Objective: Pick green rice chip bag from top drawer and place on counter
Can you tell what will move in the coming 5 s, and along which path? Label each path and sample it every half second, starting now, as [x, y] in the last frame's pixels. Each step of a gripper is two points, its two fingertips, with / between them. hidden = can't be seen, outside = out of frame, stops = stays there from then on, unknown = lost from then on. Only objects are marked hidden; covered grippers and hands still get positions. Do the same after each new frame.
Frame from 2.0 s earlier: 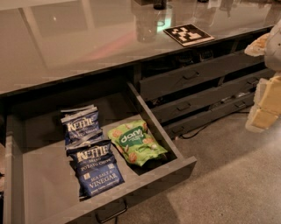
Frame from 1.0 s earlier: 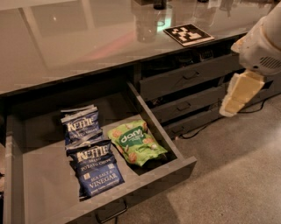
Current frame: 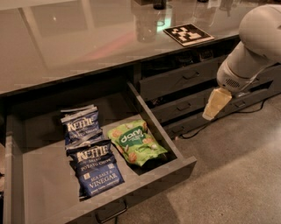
robot gripper: [221, 70]/[206, 118] [216, 71]/[207, 121] [198, 75]/[201, 129] [172, 79]/[191, 137] [151, 77]/[179, 134] [138, 78]/[168, 133] [131, 87]/[159, 139] [129, 96]/[156, 146] [129, 105]/[155, 151] [129, 111]/[156, 155] [130, 115]/[156, 157]

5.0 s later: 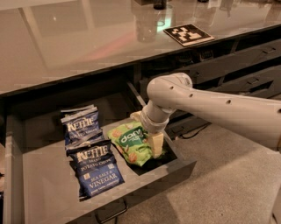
green rice chip bag: [136, 143] [136, 143] [135, 142] [134, 141] [134, 141] [133, 141] [133, 141] [133, 140] [133, 138] [134, 134] [133, 129]
robot gripper: [130, 115]/[156, 157] [131, 116]/[156, 157] [132, 116]/[156, 156] [132, 117]/[156, 155] [130, 119]/[153, 157] [128, 124]/[152, 160] [127, 126]/[151, 161] [131, 127]/[149, 160] [132, 126]/[149, 156] [134, 125]/[149, 152] [134, 120]/[151, 148]

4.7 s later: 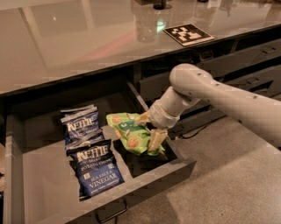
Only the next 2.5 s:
green rice chip bag: [135, 132] [132, 127] [122, 119] [112, 111] [105, 104] [108, 97]
robot gripper: [135, 123]/[150, 151] [134, 118]/[151, 147] [124, 111]/[146, 139] [114, 102]/[141, 132] [109, 96]/[140, 127] [113, 89]/[145, 121]

